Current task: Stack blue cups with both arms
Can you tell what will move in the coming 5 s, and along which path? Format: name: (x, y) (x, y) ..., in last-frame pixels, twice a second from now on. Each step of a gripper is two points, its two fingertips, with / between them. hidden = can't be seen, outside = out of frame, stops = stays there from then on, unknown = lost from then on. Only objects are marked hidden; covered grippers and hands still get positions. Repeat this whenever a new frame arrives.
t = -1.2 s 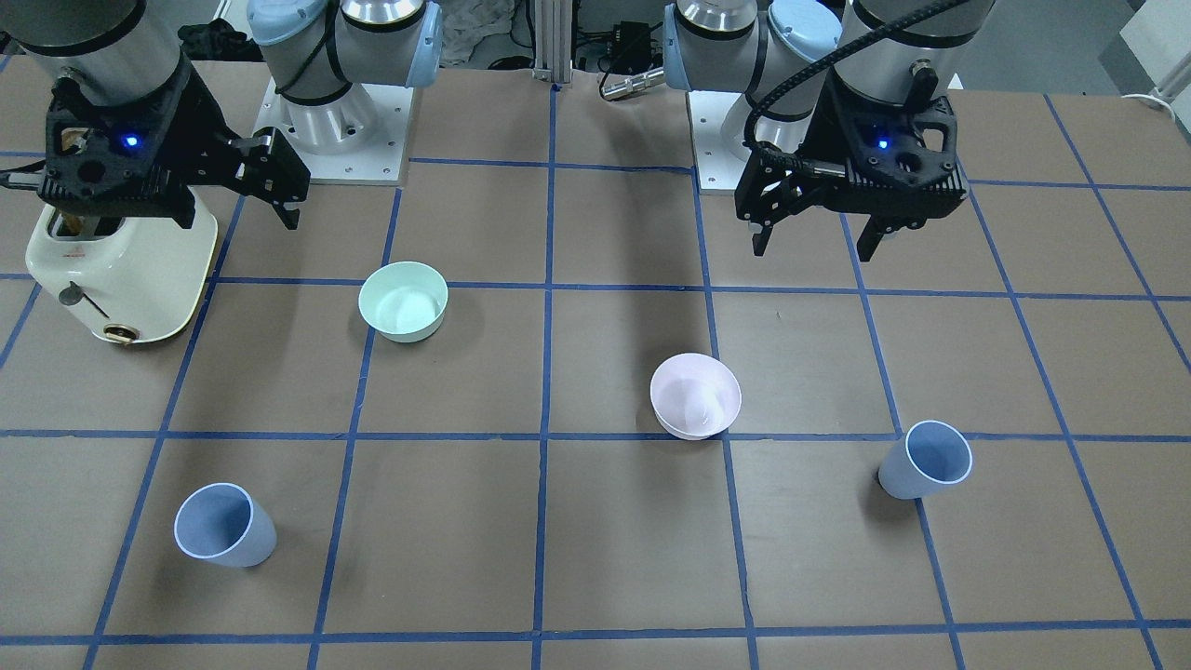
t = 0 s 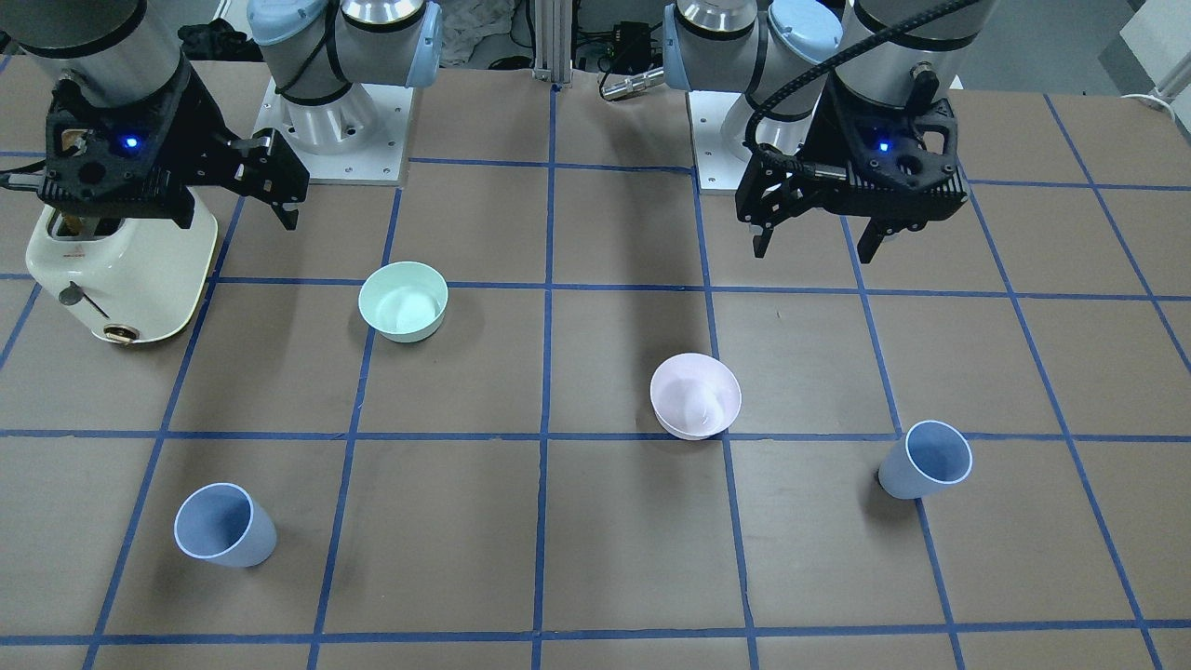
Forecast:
blue cup: (925, 460) (925, 460) (924, 461) (921, 465) (918, 470) (914, 471) (851, 466) (729, 459) (618, 452) (559, 440) (527, 434)
blue cup: (225, 525) (225, 525) (225, 525) (225, 525) (225, 525) (225, 525) (225, 525) (225, 525) (224, 523) (220, 513) (211, 493)
robot's left gripper: (855, 259)/(760, 254) (856, 257)/(761, 251) (884, 282)/(787, 278) (935, 403)/(848, 397) (937, 457)/(865, 456) (904, 457)/(871, 457) (889, 454)/(885, 454) (773, 460)/(770, 460) (573, 425)/(570, 425) (515, 408)/(512, 407) (557, 412)/(510, 402)
robot's right gripper: (291, 224)/(194, 222) (290, 224)/(194, 223) (290, 225)/(194, 223) (282, 229)/(184, 226) (230, 333)/(127, 326) (190, 442)/(91, 436) (193, 482)/(102, 479) (204, 497)/(118, 495) (221, 507)/(152, 506) (201, 509)/(190, 509) (179, 495)/(174, 495)

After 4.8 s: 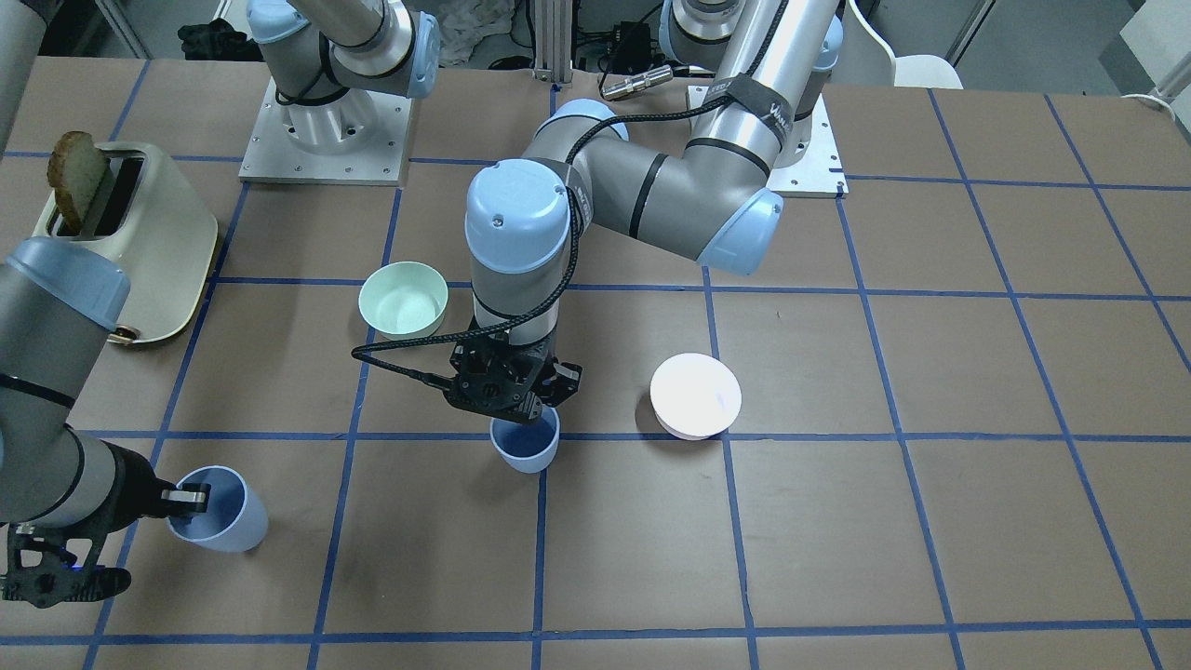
blue cup: (218, 508) (218, 472) (317, 426) (391, 405) (453, 395) (515, 385) (530, 390) (529, 400) (527, 409) stops
robot's left gripper: (525, 411)/(506, 407) (616, 371)/(537, 358) (733, 242)/(650, 230) (791, 239)/(706, 232) (814, 249)/(725, 243) stops
robot's right gripper: (190, 506)/(186, 506) (177, 473)/(173, 473) (264, 423)/(260, 423) (408, 381)/(404, 380) (478, 363)/(474, 363) (495, 370)/(492, 369) (499, 379)/(494, 378) (504, 392)/(488, 389) (496, 395)/(413, 379) (381, 322)/(288, 316) (334, 256)/(239, 250)

